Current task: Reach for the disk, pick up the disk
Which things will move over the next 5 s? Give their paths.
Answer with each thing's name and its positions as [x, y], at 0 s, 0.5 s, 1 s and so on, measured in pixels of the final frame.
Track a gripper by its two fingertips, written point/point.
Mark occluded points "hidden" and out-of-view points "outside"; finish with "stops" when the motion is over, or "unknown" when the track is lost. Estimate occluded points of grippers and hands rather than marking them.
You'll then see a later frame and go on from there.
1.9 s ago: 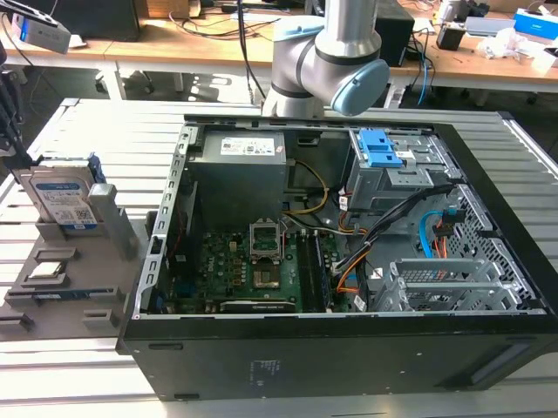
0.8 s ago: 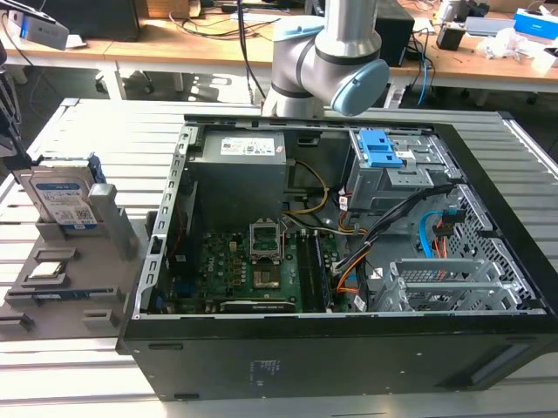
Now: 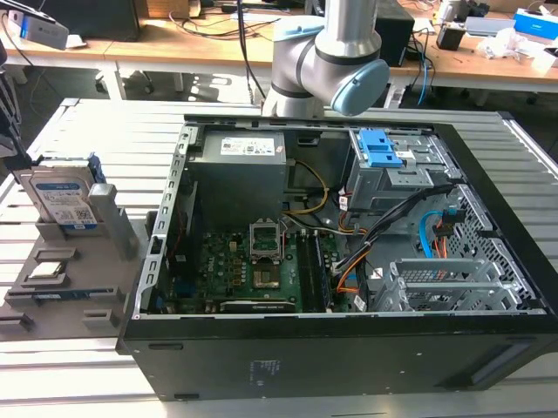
gripper: [18, 156]/[18, 156] [18, 156]/[18, 157] [18, 156]/[18, 157] [18, 156]/[18, 157] [18, 156]/[18, 157] [23, 151]/[14, 162] [26, 144]/[8, 167] [36, 130]/[17, 154] [39, 132]/[21, 156] [38, 137]/[20, 161] [38, 144]/[22, 168]

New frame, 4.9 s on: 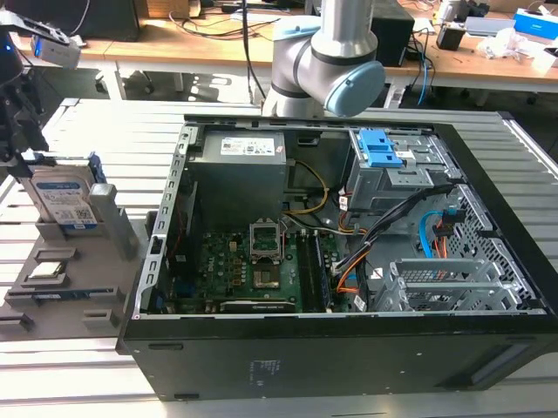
gripper: [38, 142]/[21, 166] [42, 150]/[26, 173] [45, 155]/[32, 179] [48, 160]/[35, 184] [49, 162]/[36, 186] [49, 163]/[37, 186] [50, 163]/[37, 186] [49, 166]/[39, 185] stops

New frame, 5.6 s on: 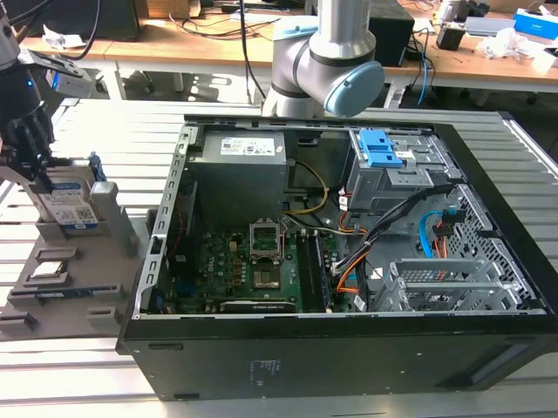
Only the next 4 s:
hard disk in blue caddy: [65, 194] [64, 194] [64, 192] [63, 190] [62, 187] [60, 184] [58, 180] [57, 176] [55, 172]
gripper: [48, 170]/[41, 183] [48, 169]/[41, 182] [47, 167]/[40, 180] [46, 166]/[39, 178] [45, 163]/[38, 176] [43, 159]/[35, 172] [40, 155]/[33, 167] [38, 149]/[30, 162] [35, 144]/[27, 157]

